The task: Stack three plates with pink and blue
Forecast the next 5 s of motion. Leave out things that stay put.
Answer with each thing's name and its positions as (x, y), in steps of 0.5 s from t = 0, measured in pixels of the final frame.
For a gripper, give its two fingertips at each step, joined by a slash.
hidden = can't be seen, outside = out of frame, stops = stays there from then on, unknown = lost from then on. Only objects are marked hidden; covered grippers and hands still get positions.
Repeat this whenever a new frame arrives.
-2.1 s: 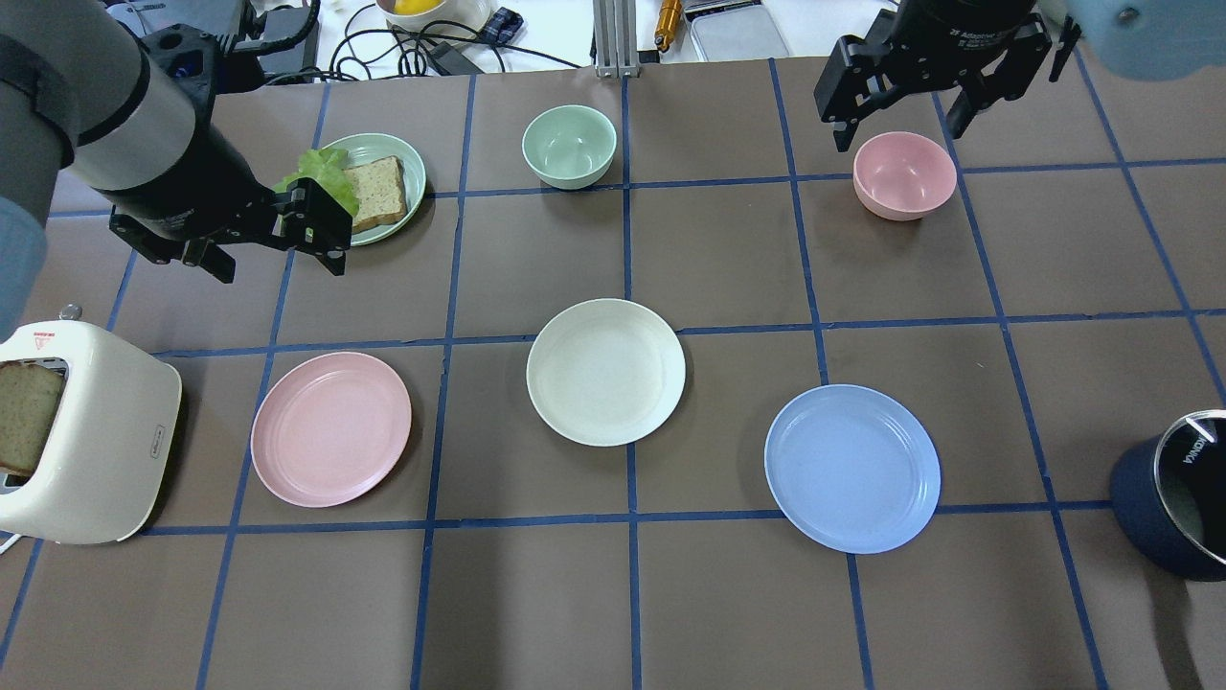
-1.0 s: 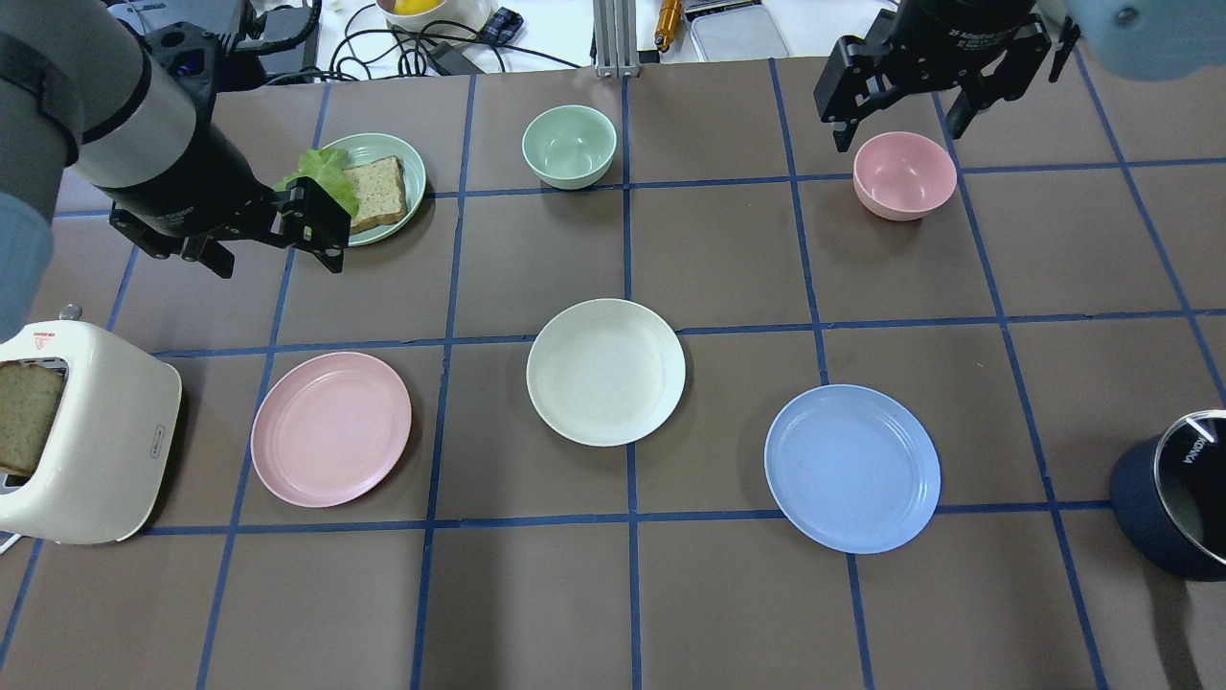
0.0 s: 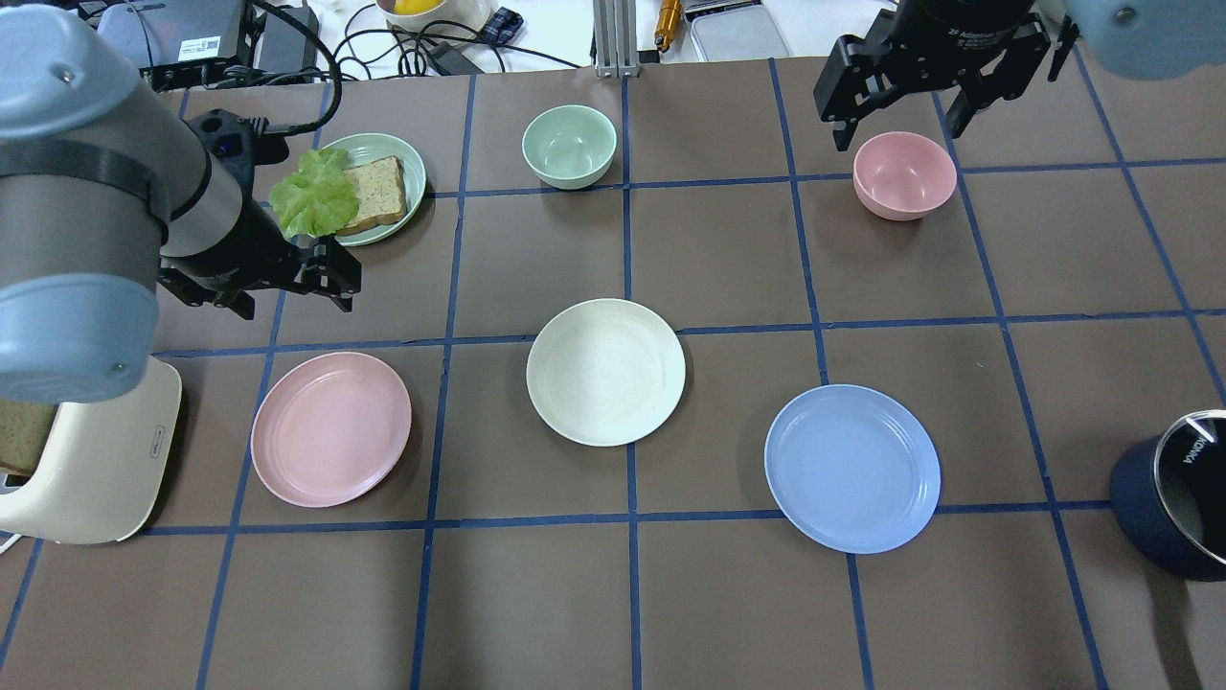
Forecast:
pink plate: (331, 429) (331, 429) (331, 429) (331, 429) (331, 429) (331, 429) (331, 429) (331, 429) (331, 429) (331, 429) (329, 403)
robot's left gripper: (260, 306)/(349, 299) (325, 363)/(397, 351) (364, 392)/(413, 383) (380, 402)/(428, 394) (385, 411)/(428, 405) (397, 415)/(437, 410) (400, 415)/(437, 412) (394, 413)/(427, 412) (403, 411)/(421, 410) (407, 412)/(418, 411) (408, 397)/(410, 397)

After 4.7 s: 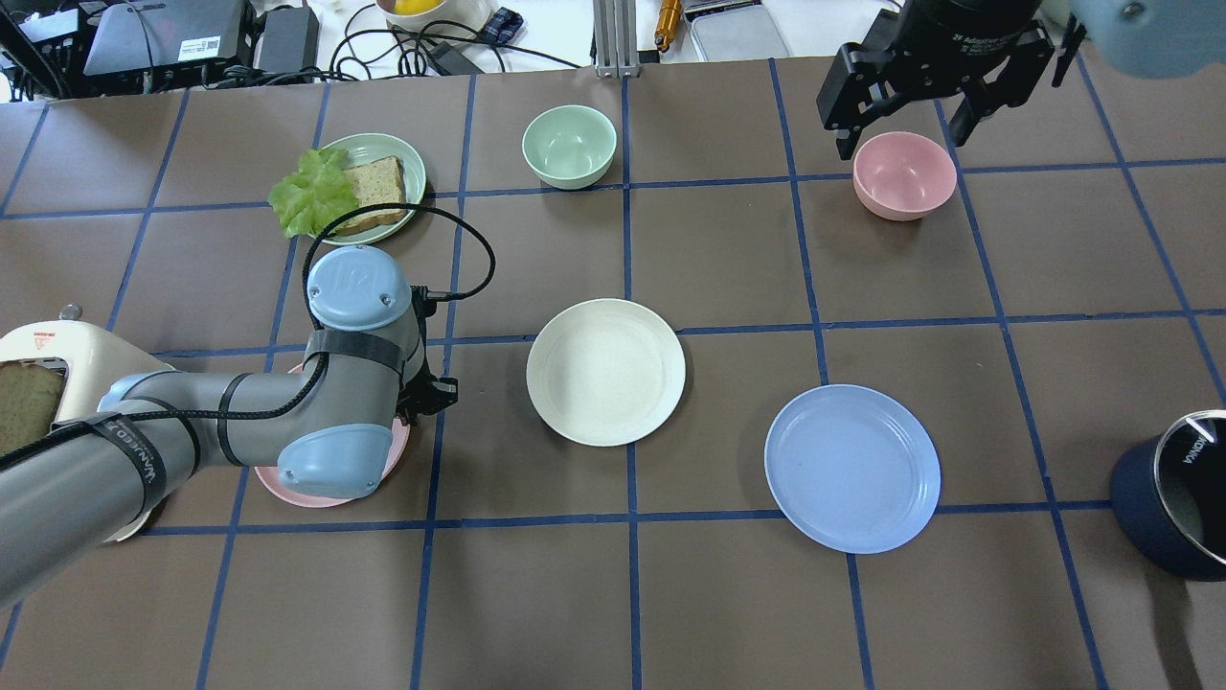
pink plate: (331, 429) (328, 389) (365, 341) (414, 302) (483, 318) (553, 339) (611, 366) (619, 371) (612, 366) stops
blue plate: (852, 468) (852, 468) (852, 468) (852, 468) (852, 468) (852, 468) (852, 468) (855, 465) (870, 451) (884, 438) (912, 394)
robot's left gripper: (411, 411)/(414, 411) (408, 379)/(411, 379) (439, 315)/(441, 316) (509, 291)/(512, 291) (584, 305)/(587, 305) (662, 334)/(664, 335) (697, 359)/(700, 359) (698, 361)/(701, 362) (689, 359)/(691, 360) (679, 354)/(681, 355) (671, 353)/(689, 356)
robot's right gripper: (847, 150)/(950, 139) (865, 155)/(970, 142) (926, 180)/(1032, 161) (981, 256)/(1078, 240) (948, 359)/(1034, 350) (920, 445)/(999, 441) (911, 467)/(964, 467) (905, 465)/(943, 466) (924, 466)/(929, 466) (952, 442)/(957, 442) (998, 380)/(1001, 380)

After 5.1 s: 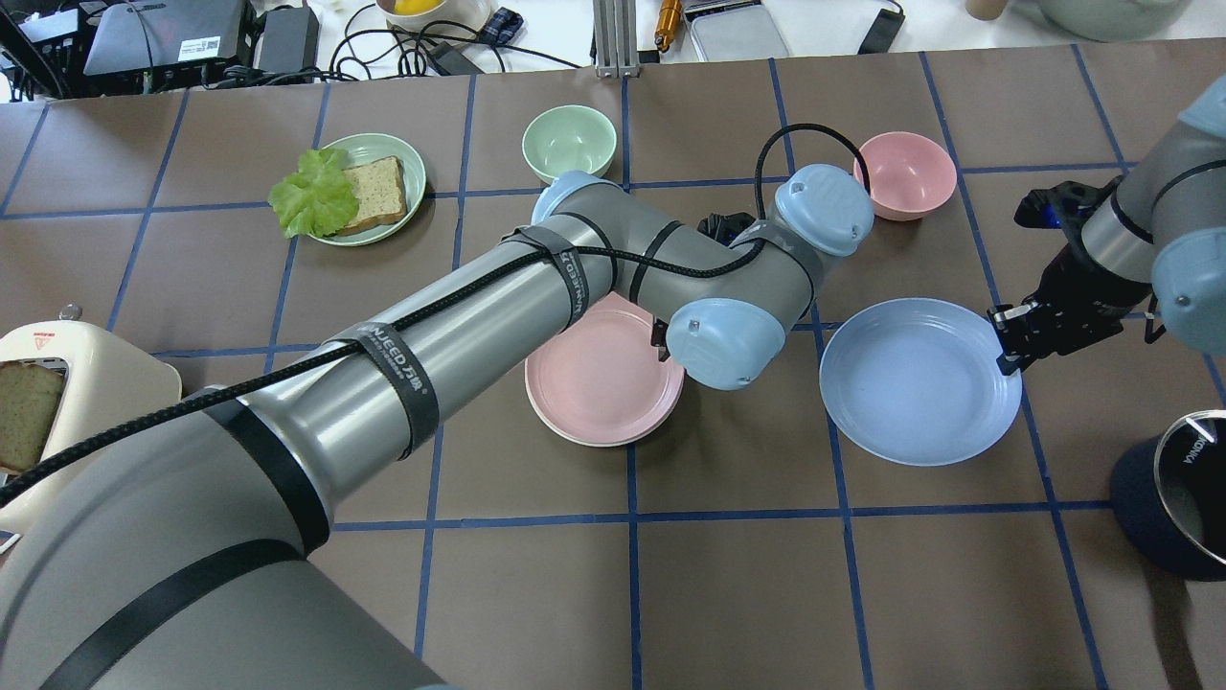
blue plate: (919, 381) (922, 362) (885, 347) (745, 347) (642, 352) (619, 367) (598, 381) stops
robot's left gripper: (669, 352)/(693, 356) (636, 324)/(706, 337) (559, 264)/(638, 278) (459, 209)/(547, 224) (345, 175)/(441, 184) (293, 168)/(389, 164) (287, 155)/(383, 151) (288, 144)/(384, 141) (294, 148)/(389, 145) (284, 149)/(382, 143) (284, 154)/(383, 148)
robot's right gripper: (1004, 370)/(1008, 370) (1015, 345)/(1019, 345) (968, 331)/(972, 331) (834, 334)/(837, 334) (705, 344)/(708, 344) (676, 365)/(679, 365) (653, 341)/(694, 338) (697, 256)/(775, 250) (829, 211)/(924, 206) (850, 210)/(950, 201) (848, 211)/(949, 203)

